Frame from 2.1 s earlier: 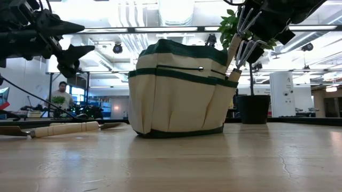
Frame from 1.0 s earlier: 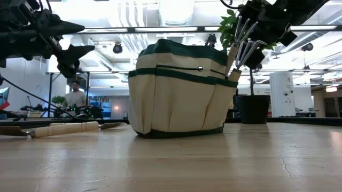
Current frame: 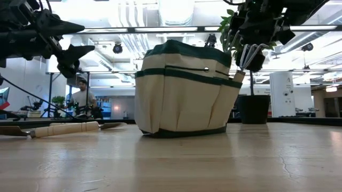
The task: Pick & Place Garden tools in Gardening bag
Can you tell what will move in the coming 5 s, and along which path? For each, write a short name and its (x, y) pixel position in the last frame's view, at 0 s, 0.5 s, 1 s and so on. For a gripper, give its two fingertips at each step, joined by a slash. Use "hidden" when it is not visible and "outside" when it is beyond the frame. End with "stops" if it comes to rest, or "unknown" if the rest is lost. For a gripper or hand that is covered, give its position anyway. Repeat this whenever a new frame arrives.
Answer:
cream and green gardening bag: (186, 90) (187, 90) (189, 90) (189, 91) (185, 94) (183, 98) (188, 99) stops
wooden-handled hand rake: (238, 79) (239, 79) (240, 79) (237, 83) (227, 87) (213, 88) (219, 89) (221, 90) stops
three-pronged hand cultivator: (227, 65) (226, 65) (224, 68) (220, 74) (214, 81) (209, 86) (210, 89) (212, 90) (213, 90) (218, 91) (220, 92)
robot's right gripper: (239, 31)/(239, 31) (237, 30)/(237, 31) (240, 46)/(240, 46) (235, 59)/(235, 59) (227, 66)/(227, 66) (222, 65)/(222, 65) (220, 65)/(220, 65) (221, 69)/(221, 69) (223, 65)/(223, 68) (225, 55)/(225, 66) (226, 24)/(223, 34)

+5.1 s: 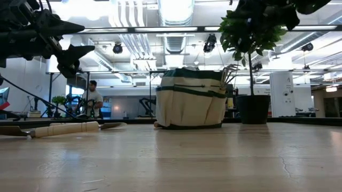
robot's right gripper: (226, 18)/(223, 28) outside outside outside (235, 5)/(235, 5) (219, 48)/(219, 48) (201, 52)/(198, 52) (194, 65)/(191, 64) (187, 72)/(184, 71) (183, 70)/(181, 70) (181, 73)/(179, 73)

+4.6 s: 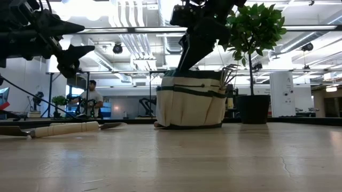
cream and green gardening bag: (191, 99) (192, 99) (193, 99) (201, 97) (208, 84) (212, 86) (216, 88) (219, 90) stops
wooden-handled hand rake: (222, 90) (224, 91) (227, 91) (238, 92) (253, 77) (259, 81) (265, 85) (270, 88) stops
three-pronged hand cultivator: (221, 92) (222, 92) (223, 93) (232, 93) (243, 83) (245, 86) (248, 89) stops
robot's right gripper: (183, 70)/(181, 70) (181, 79)/(180, 79) (188, 81)/(187, 80) (200, 80)/(200, 80) (212, 54)/(212, 54) (231, 66)/(231, 66) (235, 71)/(235, 71) (236, 66)/(229, 69) (239, 51)/(227, 57) (249, 5)/(236, 14) outside

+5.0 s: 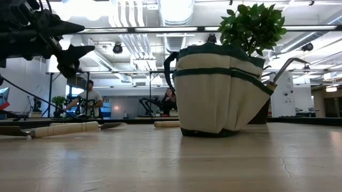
robot's left gripper: (94, 49)/(84, 31) (94, 49)/(84, 31) (94, 49)/(84, 31) (94, 51)/(84, 33) (94, 52)/(84, 34) (94, 52)/(85, 33) (98, 54)/(94, 37) (98, 59)/(96, 44) (91, 78)/(92, 67) (92, 97)/(95, 91) (93, 108)/(97, 103)
robot's right gripper: outside outside outside (285, 2)/(285, 2) (277, 37)/(277, 37) (280, 58)/(280, 58) (271, 64)/(271, 64) stops

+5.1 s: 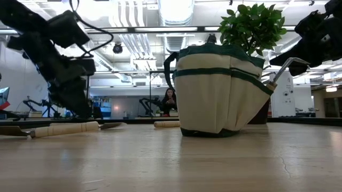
wooden-handled trowel: (88, 126) (88, 126) (88, 126) (88, 126) (87, 125) (98, 111) (124, 64) (130, 15) (137, 1) (164, 1) (176, 3)
robot's left gripper: (91, 111)/(96, 108) (91, 119)/(96, 117) (97, 121)/(102, 120) (102, 126)/(108, 126) (99, 133)/(102, 133) (110, 113)/(111, 112) (141, 55)/(142, 53) outside outside outside outside

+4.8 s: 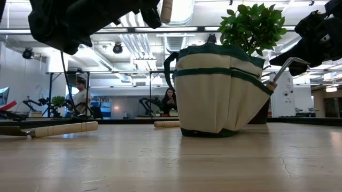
wooden-handled trowel: (168, 2) (188, 4) (205, 8) (208, 15) (209, 20) (208, 21) (209, 22) (211, 26) (213, 41) (212, 55) (212, 62)
robot's left gripper: outside outside outside outside outside outside (199, 7)/(204, 2) (212, 4)/outside (219, 16)/(224, 12) (219, 37)/(224, 34) (214, 48)/(218, 46)

